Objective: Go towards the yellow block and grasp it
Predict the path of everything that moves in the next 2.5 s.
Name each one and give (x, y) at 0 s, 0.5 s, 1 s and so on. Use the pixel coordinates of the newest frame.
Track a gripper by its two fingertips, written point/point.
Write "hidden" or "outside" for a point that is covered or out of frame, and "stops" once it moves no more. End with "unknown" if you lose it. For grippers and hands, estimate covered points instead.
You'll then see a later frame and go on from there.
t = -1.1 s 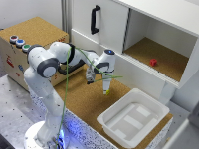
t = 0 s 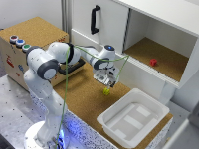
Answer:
gripper: (109, 84)/(100, 79) (109, 85)/(99, 81) (111, 88)/(101, 84) (112, 90)/(102, 86) (110, 89)/(105, 87) (111, 85)/(108, 83)

